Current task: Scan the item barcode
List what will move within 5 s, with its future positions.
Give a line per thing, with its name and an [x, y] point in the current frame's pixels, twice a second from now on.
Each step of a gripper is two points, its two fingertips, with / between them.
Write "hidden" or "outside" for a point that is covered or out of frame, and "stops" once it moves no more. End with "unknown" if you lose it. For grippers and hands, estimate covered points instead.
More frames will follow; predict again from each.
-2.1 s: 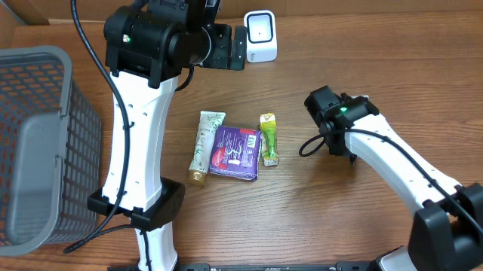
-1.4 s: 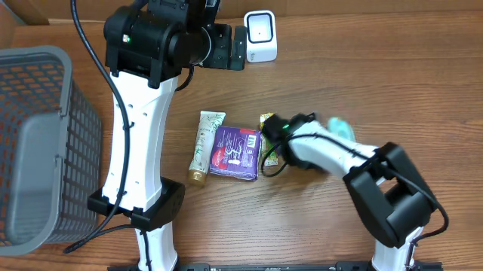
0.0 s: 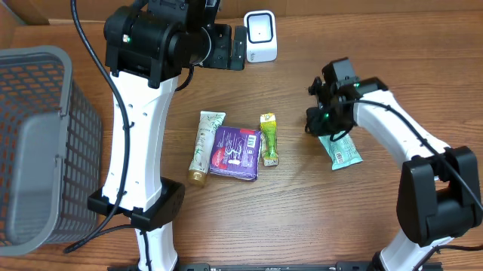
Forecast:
teal wipes packet: [339, 146] [346, 145] [358, 144] [356, 141] [352, 134] [350, 129] [350, 129] [350, 129] [342, 128] [331, 127] [325, 128]
robot's left gripper: [194, 46]/[242, 49] [194, 46]/[242, 49] [194, 46]/[242, 49] [194, 46]/[242, 49] [194, 46]/[242, 49] [194, 46]/[242, 49] [194, 46]/[242, 49] [194, 46]/[242, 49] [191, 42]/[240, 45] [137, 42]/[190, 30] [131, 45]/[183, 31]
robot's right gripper: [311, 131]/[314, 130] [334, 128]/[335, 128] [366, 116]/[370, 119] [376, 145]/[380, 147] [362, 162]/[364, 163] [335, 151]/[338, 153] [360, 112]/[387, 125] [355, 123]/[373, 131] [350, 124]/[364, 131] [337, 124]/[348, 128] [337, 126]/[339, 127]

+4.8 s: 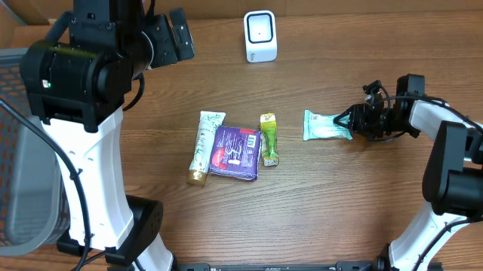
teal wipes packet: [327, 126] [321, 131] [312, 85] [302, 40] [292, 4] [282, 9] [271, 14] [266, 17] [263, 18] [279, 33] [323, 69]
robot's right gripper: [335, 122]/[344, 126] [336, 131]/[336, 131] [353, 73]/[353, 73] outside [288, 1]/[288, 1] [274, 10]/[274, 10] [270, 15]/[270, 15] [267, 21]/[267, 21] [265, 4]/[265, 4] [274, 19]/[274, 19] [365, 71]/[365, 71]

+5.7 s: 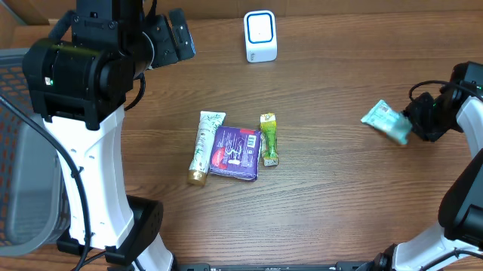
green and yellow pouch: [269, 139] [269, 139] [269, 139] [269, 139] [271, 140] [276, 140] [284, 138] [292, 136] hidden [299, 126] [300, 122]
robot's right gripper: [400, 114]/[411, 128] [355, 93]/[371, 101] [285, 113]/[288, 113] [269, 142]/[269, 142] [268, 151]/[268, 151] [285, 149]/[285, 149] [304, 136]/[320, 137] [287, 143]/[299, 140] [283, 163]/[283, 163] [308, 140]/[308, 140] [322, 116]/[322, 116]

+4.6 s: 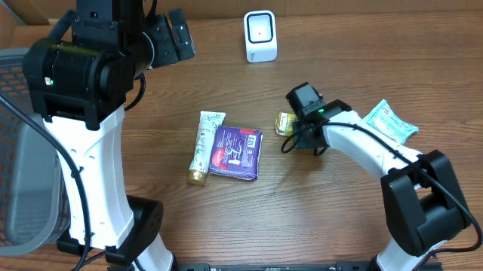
green and yellow pouch: [299, 126] [300, 121] [301, 120] [301, 122] [307, 127] stops
robot's right gripper: [312, 138]/[312, 138] [322, 110]/[323, 110] [297, 113]/[308, 115] [267, 111]/[281, 114] [279, 138]/[292, 143] [311, 119]/[311, 119] [312, 136]/[312, 136] [311, 136]/[311, 136] [311, 136]/[329, 143] [312, 137]/[330, 146] [309, 138]/[322, 144]

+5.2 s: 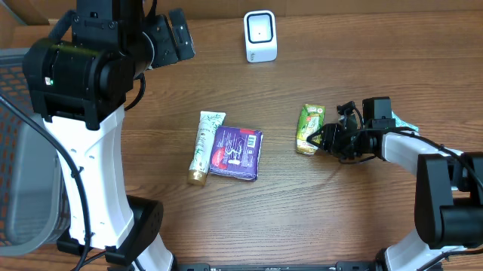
green and yellow pouch: [309, 129] [313, 132] [330, 139] [317, 146] [305, 148] [295, 150] [297, 150] [303, 149] [315, 143] hidden [304, 138]
robot's right gripper: [308, 140]/[318, 145] [312, 143]/[312, 143] [336, 148]/[336, 148] [316, 161]/[316, 161] [291, 165]/[303, 161] [296, 150]/[318, 153] [290, 158]/[313, 166] [296, 167]/[301, 168] [320, 156]/[325, 156] [318, 156]/[328, 153] [287, 161]/[316, 154]

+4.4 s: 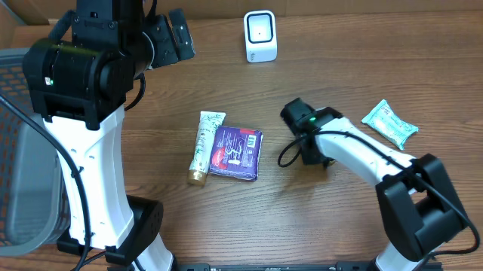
green and yellow pouch: hidden [304, 138] [304, 139] [304, 139] [304, 139] [301, 139] [292, 131] [284, 96] [288, 69] [279, 90] [292, 78]
robot's left gripper: [130, 46]/[182, 31] [130, 46]/[182, 31] [130, 46]/[182, 31] [130, 46]/[182, 31] [130, 46]/[182, 31] [130, 46]/[182, 31] [130, 46]/[182, 31] [130, 46]/[182, 31] [130, 41]/[182, 26] [128, 35]/[180, 19] [71, 55]/[114, 21]
robot's right gripper: [328, 153]/[330, 153] [289, 168]/[316, 158] [304, 129]/[335, 131] [297, 155]/[326, 154] [291, 147]/[318, 144] [302, 150]/[313, 149] [286, 141]/[294, 141] [290, 94]/[290, 94] [292, 83]/[291, 84] [278, 95]/[281, 97] [293, 95]/[301, 94]

